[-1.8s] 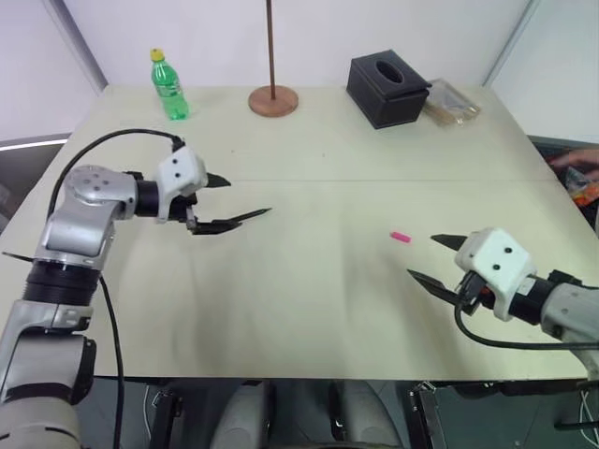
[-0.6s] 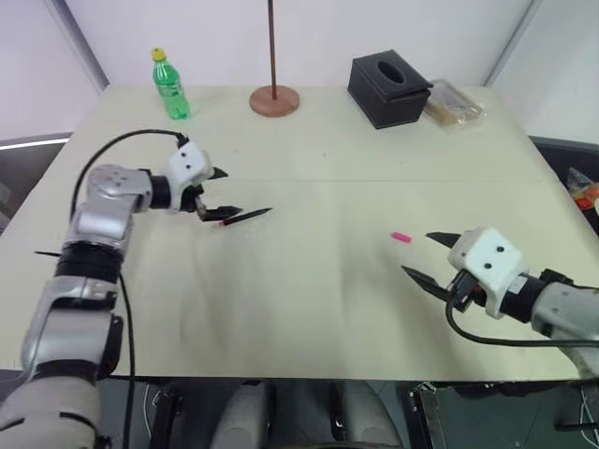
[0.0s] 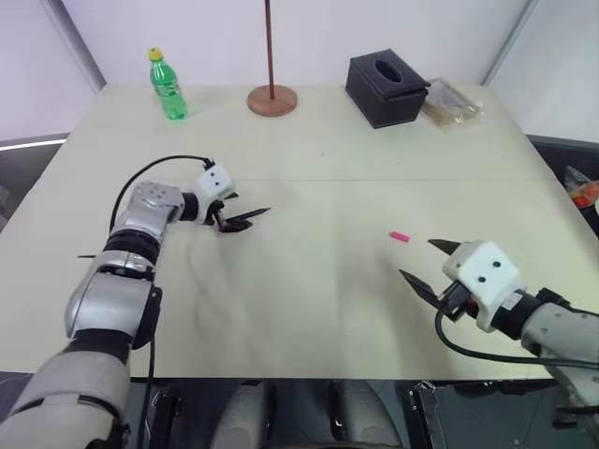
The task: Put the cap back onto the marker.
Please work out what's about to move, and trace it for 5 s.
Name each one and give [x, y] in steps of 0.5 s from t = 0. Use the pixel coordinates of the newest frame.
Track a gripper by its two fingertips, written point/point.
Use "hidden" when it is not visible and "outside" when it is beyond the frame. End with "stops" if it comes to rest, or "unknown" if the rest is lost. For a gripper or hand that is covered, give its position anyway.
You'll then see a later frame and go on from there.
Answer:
black marker: [243, 217] [243, 217] [239, 216] [268, 201] [272, 216] [270, 218] [269, 219] [275, 220] [297, 221] [307, 219] [314, 218]
pink marker cap: [400, 237] [400, 237] [400, 237] [400, 237] [400, 237] [400, 237] [397, 237] [390, 237] [375, 226] [367, 230] [364, 230]
left gripper: [239, 195]/[253, 224] [241, 201]/[251, 223] [242, 212]/[245, 217] [274, 198]/[276, 204] [280, 213]/[281, 218] [277, 214]/[278, 220] [275, 215]/[276, 221] [282, 216]/[282, 222] [303, 218]/[302, 225] [313, 216]/[311, 223] [318, 215]/[316, 222]
right gripper: [428, 240]/[399, 269] [430, 241]/[401, 270] [429, 239]/[400, 268] [431, 226]/[404, 252] [413, 218]/[394, 241] [407, 221]/[390, 244] [399, 228]/[387, 244] [388, 232]/[384, 240] [373, 221]/[369, 230] [365, 224]/[361, 233] [361, 224]/[358, 233]

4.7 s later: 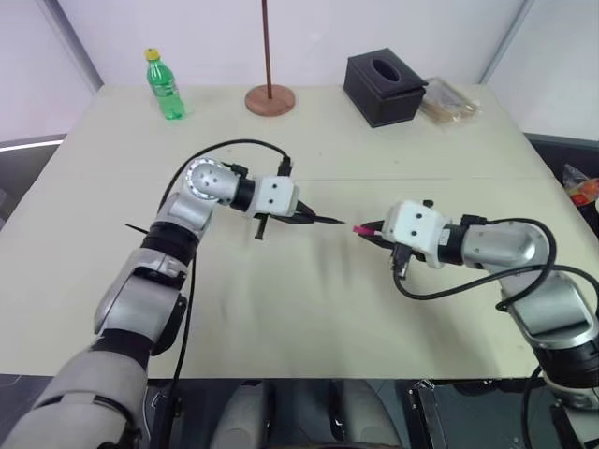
black marker: [312, 218] [315, 218] [318, 218] [321, 218] [318, 218] [320, 218] stops
pink marker cap: [364, 231] [364, 229] [364, 228] [364, 225] [367, 225] [365, 224] [360, 225] [357, 223] [357, 224] [355, 223] [352, 220]
left gripper: [316, 215]/[314, 222] [319, 215]/[317, 222] [322, 215]/[321, 222] [324, 215]/[323, 222] [322, 215]/[320, 222] [324, 215]/[322, 222] [326, 216]/[324, 222] [329, 215]/[327, 221] [332, 216]/[329, 223] [330, 214]/[328, 221] [328, 212]/[326, 219]
right gripper: [361, 224]/[358, 234] [361, 223]/[358, 233] [361, 222]/[358, 231] [361, 220]/[358, 229] [364, 220]/[360, 229] [362, 218]/[358, 228] [358, 220]/[354, 229] [356, 218]/[352, 227] [355, 219]/[351, 228] [353, 217]/[349, 226] [350, 214]/[347, 224]

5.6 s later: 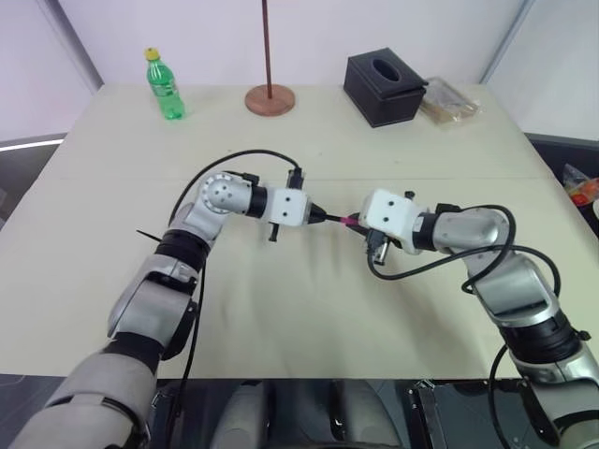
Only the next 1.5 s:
black marker: [323, 216] [313, 215] [285, 200] [241, 239]
pink marker cap: [351, 221] [341, 219] [309, 185] [257, 216]
left gripper: [327, 213]/[325, 220] [316, 212]/[315, 219] [287, 195]/[290, 202] [242, 234]/[247, 238]
right gripper: [349, 215]/[345, 224] [357, 215]/[348, 250] [370, 217]/[357, 258] [353, 221]/[340, 262]

